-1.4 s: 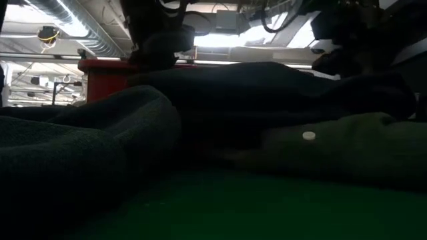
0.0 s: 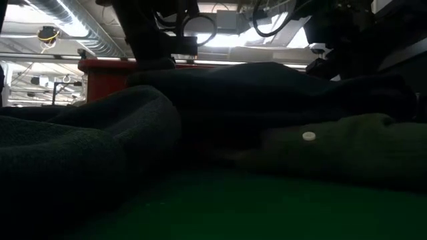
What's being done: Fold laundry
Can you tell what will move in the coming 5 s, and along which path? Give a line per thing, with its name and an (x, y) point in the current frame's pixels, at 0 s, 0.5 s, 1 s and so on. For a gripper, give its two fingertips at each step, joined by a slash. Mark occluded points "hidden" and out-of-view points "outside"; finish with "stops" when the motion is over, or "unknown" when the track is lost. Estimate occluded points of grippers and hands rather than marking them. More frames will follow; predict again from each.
folded dark blue jeans: (270, 101) (270, 101) (269, 101) (269, 101) (269, 101) (269, 101) (269, 101) (269, 101) (269, 102) (269, 104) (257, 100)
left gripper: (159, 95)/(165, 85) (159, 95)/(166, 85) (160, 95)/(167, 85) (160, 95)/(168, 85) (153, 81)/(164, 71) (146, 68)/(161, 57) (122, 76)/(137, 63) (123, 89)/(139, 77) (130, 103)/(143, 89) (137, 103)/(147, 85) (123, 87)/(130, 70)
right gripper: (347, 100)/(354, 87) (347, 98)/(354, 84) (347, 96)/(354, 82) (347, 93)/(354, 80) (348, 87)/(360, 75) (350, 80)/(367, 70) (359, 73)/(378, 64) (368, 69)/(388, 59) (364, 74)/(384, 65) (348, 92)/(368, 87) (370, 120)/(380, 107)

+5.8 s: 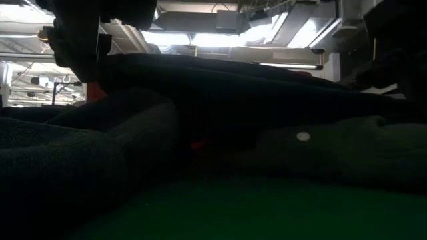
folded dark blue jeans: (246, 97) (246, 97) (246, 97) (246, 97) (246, 97) (251, 102) (260, 109) (264, 111) stops
left gripper: (88, 83)/(103, 73) (103, 68)/(117, 61) (131, 78)/(147, 74) (147, 84)/(163, 77) (147, 86)/(163, 80) (139, 92)/(153, 85) (129, 101)/(145, 97) (124, 103)/(141, 100) (127, 96)/(151, 91) (131, 87)/(166, 80) (136, 78)/(180, 69)
right gripper: (347, 88)/(370, 87) (342, 81)/(360, 80) (340, 83)/(360, 81) (340, 83)/(359, 82) (336, 85)/(352, 85) (339, 102)/(356, 97) (338, 102)/(354, 96) (340, 101)/(356, 95) (348, 92)/(368, 92) (358, 81)/(383, 88) (368, 70)/(397, 84)

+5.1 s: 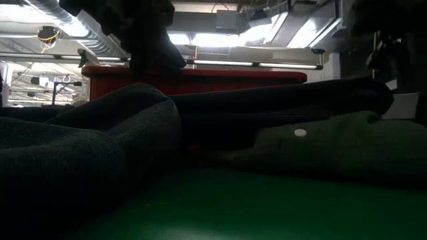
folded dark blue jeans: (264, 111) (264, 111) (264, 111) (263, 111) (263, 95) (271, 74) (273, 79) (276, 86) (278, 93) (280, 99) (278, 99)
green buttoned shirt: (339, 148) (339, 148) (339, 148) (337, 149) (333, 135) (341, 116) (343, 119) (342, 127) (339, 135) (337, 141) (337, 141)
left gripper: (137, 76)/(183, 67) (137, 76)/(183, 68) (137, 76)/(183, 68) (137, 76)/(183, 68) (137, 76)/(183, 68) (141, 85)/(182, 78) (150, 108)/(182, 105) (153, 113)/(182, 111) stops
right gripper: (370, 68)/(400, 83) (380, 90)/(410, 120) (373, 90)/(396, 123) (367, 97)/(382, 120) (363, 69)/(372, 84) (369, 27)/(375, 42) (373, 30)/(379, 45) (376, 39)/(383, 55) (378, 51)/(387, 67) (380, 60)/(390, 76) (377, 58)/(387, 74)

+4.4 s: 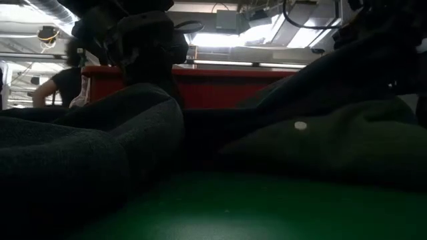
folded dark blue jeans: (280, 99) (279, 99) (279, 98) (284, 94) (290, 89) (290, 87) (282, 87) (268, 84) (243, 77) (211, 73) (157, 80)
green buttoned shirt: (338, 141) (337, 141) (337, 140) (339, 139) (341, 137) (343, 135) stops
left gripper: (155, 115)/(183, 112) (156, 115)/(184, 112) (160, 115)/(188, 112) (177, 117)/(206, 113) (195, 119)/(223, 114) (205, 120)/(233, 114) (204, 119)/(232, 113) (186, 103)/(213, 99) (142, 64)/(170, 66) (99, 28)/(126, 33) (65, 7)/(89, 3)
right gripper: (380, 60)/(390, 77) (377, 58)/(387, 75) (376, 54)/(386, 70) (379, 40)/(389, 56) (382, 25)/(392, 41) (384, 17)/(394, 32) outside outside outside outside (100, 20)/(110, 30)

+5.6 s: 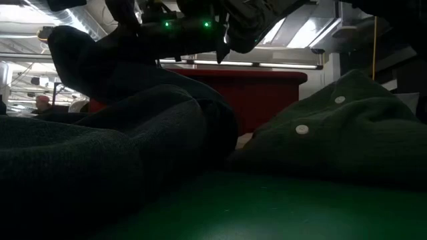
folded dark blue jeans: (145, 87) (142, 89) (139, 95) (135, 105) (131, 117) (130, 124) (129, 129) (128, 130) (127, 129) (126, 131) (124, 133)
left gripper: (57, 10)/(83, 3) (57, 16)/(82, 15) (54, 42)/(72, 44) (58, 58)/(71, 61) (69, 61)/(80, 65) (66, 80)/(78, 83) (55, 109)/(70, 109) (55, 116)/(71, 116) (69, 106)/(82, 106) (65, 112)/(79, 112) (54, 123)/(70, 123)
right gripper: (97, 41)/(107, 53) (89, 38)/(104, 55) (78, 33)/(105, 57) (85, 26)/(124, 54) (104, 16)/(153, 50) (137, 45)/(177, 72) (177, 101)/(197, 111) (182, 113)/(196, 118) (174, 94)/(186, 99) (213, 81)/(225, 90) (263, 54)/(280, 72)

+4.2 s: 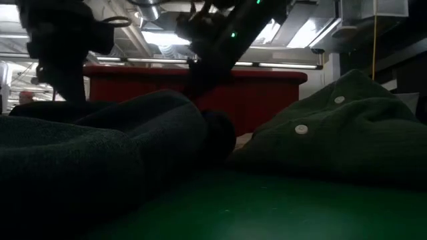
left gripper: (72, 105)/(84, 105) (61, 116)/(75, 116) (50, 127)/(67, 127) (47, 133)/(65, 133) (55, 133)/(72, 133) (59, 133)/(77, 133) (61, 133)/(79, 133) stops
right gripper: (183, 97)/(192, 100) (233, 70)/(247, 83) (283, 43)/(302, 65) (346, 45)/(368, 65) (398, 92)/(418, 97) (394, 111)/(410, 115) (370, 90)/(384, 96) (346, 69)/(357, 76) (338, 67)/(348, 73) (342, 75)/(364, 81) (330, 89)/(354, 93)

